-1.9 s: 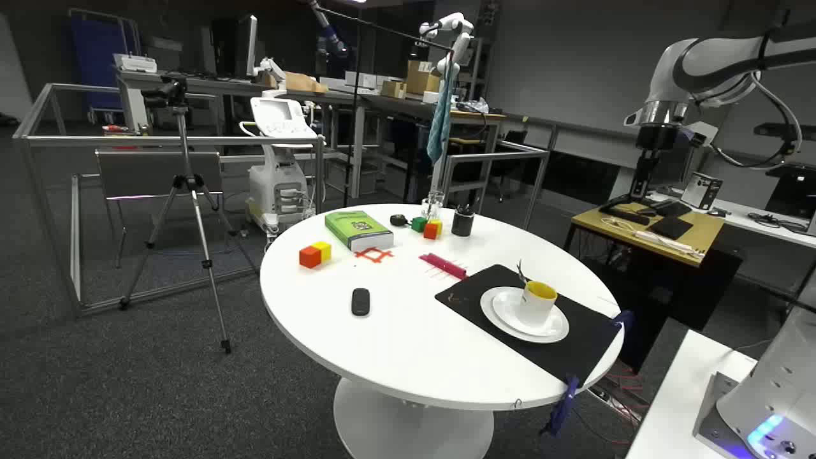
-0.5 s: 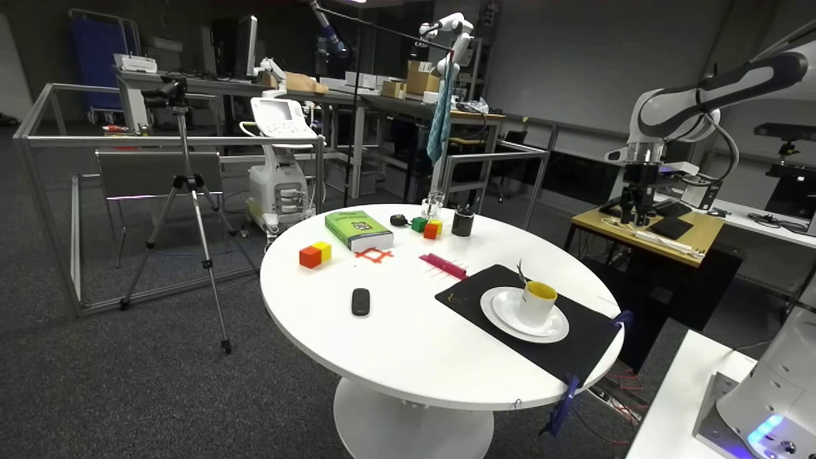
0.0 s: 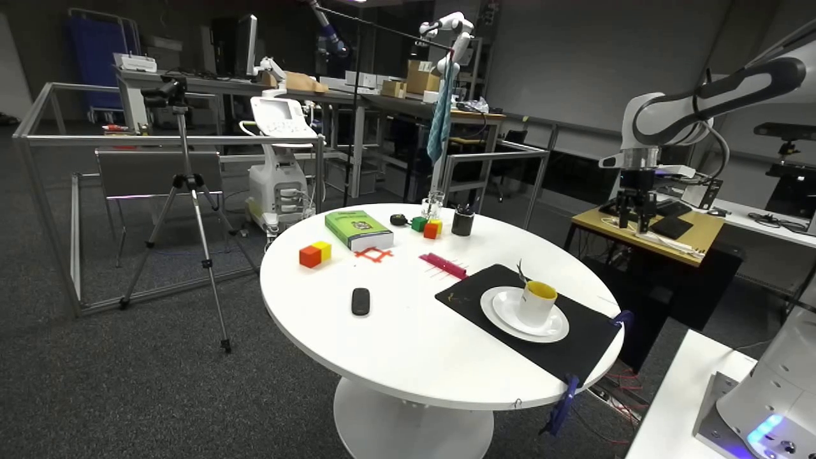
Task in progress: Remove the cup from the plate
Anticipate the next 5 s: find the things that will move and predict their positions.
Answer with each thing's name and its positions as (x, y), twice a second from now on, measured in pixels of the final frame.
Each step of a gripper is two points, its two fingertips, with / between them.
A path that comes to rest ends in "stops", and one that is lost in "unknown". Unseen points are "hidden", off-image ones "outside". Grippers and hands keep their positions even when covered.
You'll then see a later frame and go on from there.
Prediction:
gripper: (622, 228)/(640, 234) (606, 237)/(632, 246) (604, 236)/(627, 247) (581, 234)/(594, 252) (567, 238)/(581, 258) (558, 242)/(579, 262) (556, 245)/(578, 265) (547, 251)/(571, 272) (547, 258)/(571, 279) (547, 263)/(572, 283) (543, 268)/(568, 287)

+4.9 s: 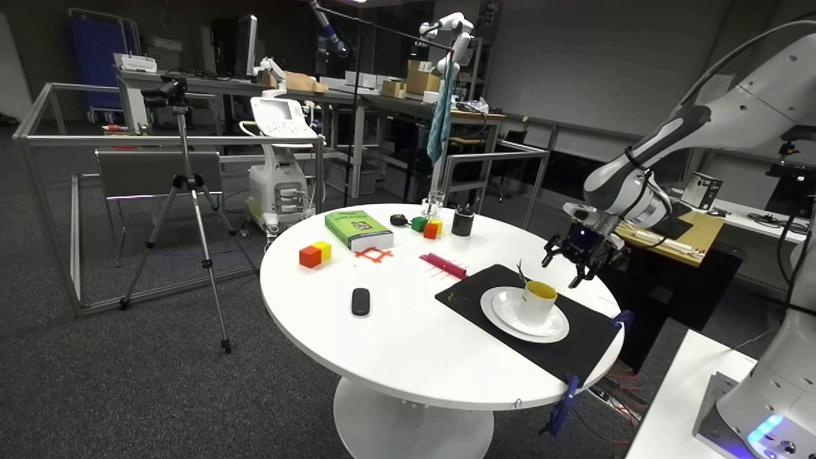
gripper: (544, 268)/(569, 287) (536, 277)/(561, 295) (532, 290)/(553, 304) (528, 287)/(555, 304) (527, 285)/(555, 300) (531, 280)/(558, 295) (535, 283)/(557, 297) (542, 290)/(550, 294) (544, 290)/(549, 293) (548, 283)/(553, 286) (554, 276)/(558, 279)

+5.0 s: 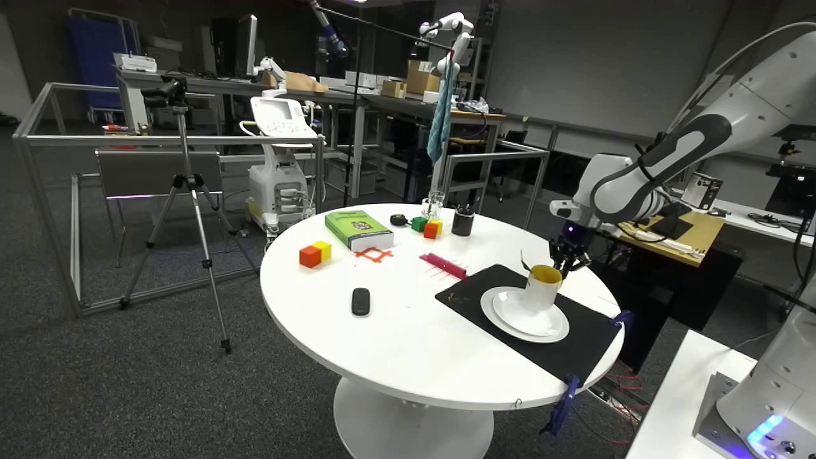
white and yellow mug: (542, 288) (551, 277) (560, 265) (564, 255) (566, 249) (566, 249) (563, 252) (557, 247) (549, 241) (540, 237) (532, 234)
metal spoon: (533, 275) (543, 265) (552, 254) (556, 243) (558, 236) (558, 236) (555, 240) (549, 234) (542, 229) (535, 226) (528, 223)
gripper: (554, 276)/(558, 279) (562, 266)/(566, 270) (573, 258)/(577, 261) (581, 246)/(584, 249) (581, 243)/(584, 247) (581, 243)/(584, 247) (581, 249)/(583, 252) (572, 245)/(574, 247) (566, 238)/(566, 240) (554, 234)/(554, 236) (546, 235)/(545, 236)

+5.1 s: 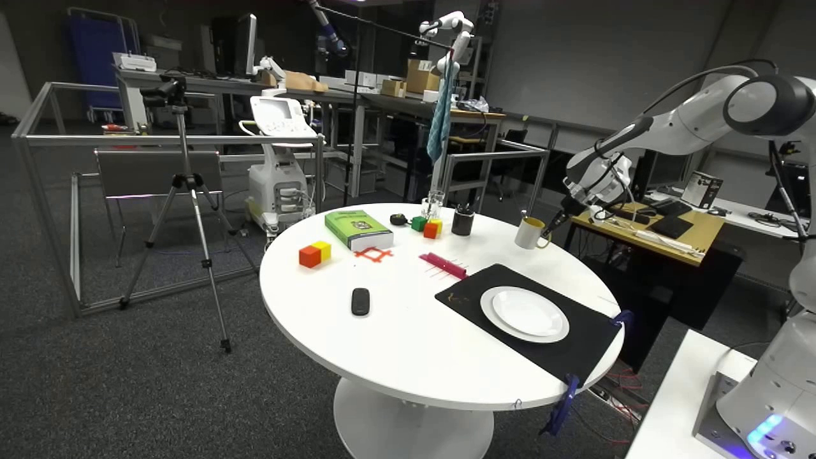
white and yellow mug: (530, 233) (527, 237) (524, 241) (521, 244) (520, 248) stops
metal spoon: (527, 223) (523, 227) (519, 230) (516, 234) (514, 237) stops
gripper: (544, 235)/(544, 237) (539, 240)/(538, 242) (536, 242)/(535, 243) (534, 245)/(533, 247) (533, 247)/(532, 249) stops

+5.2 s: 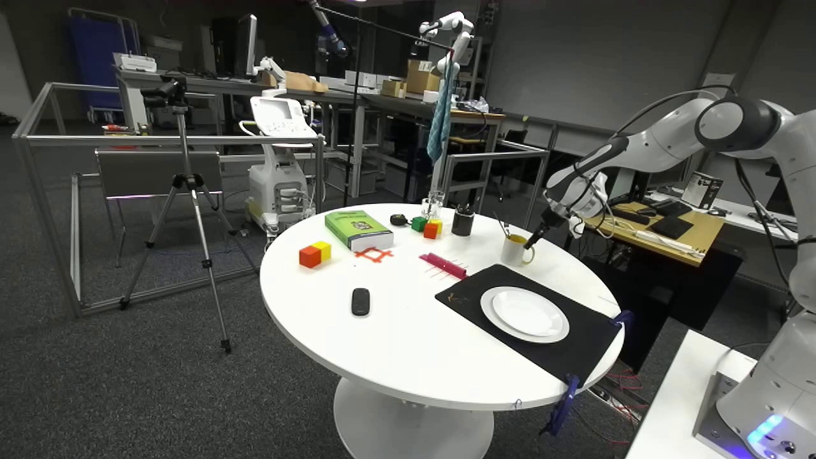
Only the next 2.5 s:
gripper: (529, 243)/(526, 248) (534, 232)/(528, 240) (541, 216)/(535, 224) (550, 202)/(545, 211) (554, 200)/(554, 212) (561, 205)/(567, 219)

